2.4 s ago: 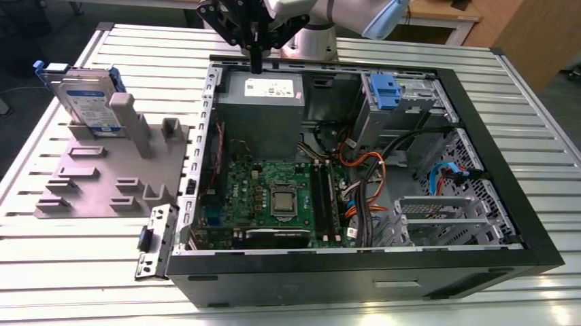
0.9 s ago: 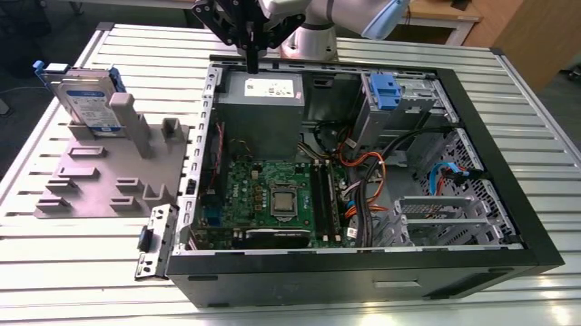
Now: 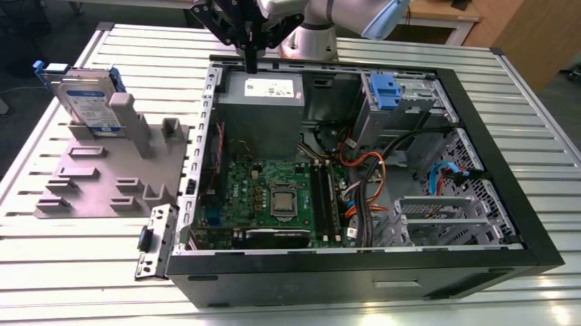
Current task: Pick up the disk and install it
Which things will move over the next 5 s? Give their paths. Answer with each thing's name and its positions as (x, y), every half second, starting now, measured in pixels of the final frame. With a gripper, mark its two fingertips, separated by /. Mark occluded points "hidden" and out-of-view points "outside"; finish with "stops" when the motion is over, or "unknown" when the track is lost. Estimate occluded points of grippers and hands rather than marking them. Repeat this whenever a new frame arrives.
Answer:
gripper: (253, 70)/(252, 70) (252, 70)/(252, 70) (251, 70)/(251, 70) (250, 70)/(249, 70) (249, 70)/(249, 70) (248, 70)/(248, 69) (246, 69)/(246, 69) (242, 69)/(242, 69) (237, 69)/(237, 69) (233, 68)/(233, 68) (233, 67)/(232, 67)

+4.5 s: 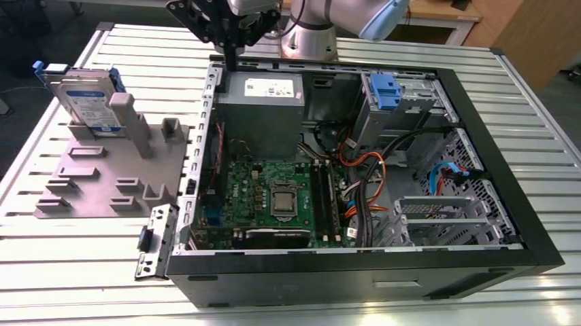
gripper: (233, 68)/(233, 68) (233, 67)/(232, 67) (232, 67)/(232, 67) (229, 67)/(229, 67) (225, 67)/(225, 67) (219, 67)/(219, 67) (216, 67)/(216, 67) (214, 67)/(213, 67) (211, 67)/(211, 67) (209, 67)/(209, 67) (206, 67)/(206, 67)

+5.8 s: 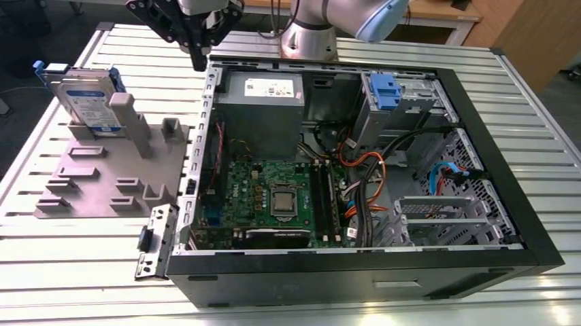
gripper: (202, 67)/(202, 67) (199, 67)/(199, 67) (196, 67)/(195, 67) (193, 67)/(192, 67) (191, 67)/(191, 67) (190, 67)/(190, 67) (190, 67)/(190, 67) (190, 67)/(189, 67) (185, 67)/(185, 67) stops

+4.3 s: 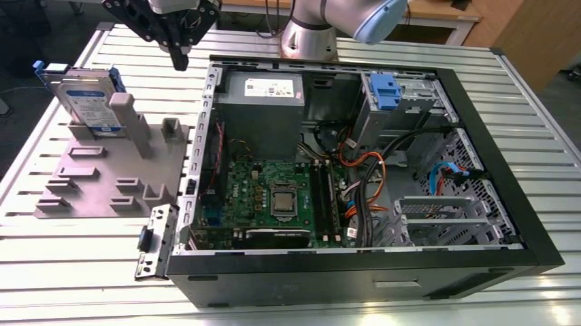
gripper: (183, 66)/(183, 66) (182, 66)/(182, 66) (182, 66)/(182, 66) (182, 66)/(182, 66) (181, 66)/(180, 66) (168, 65)/(168, 65) (161, 64)/(160, 64) (159, 64)/(159, 64) (159, 64)/(159, 64) (159, 64)/(158, 64) (153, 64)/(152, 64)

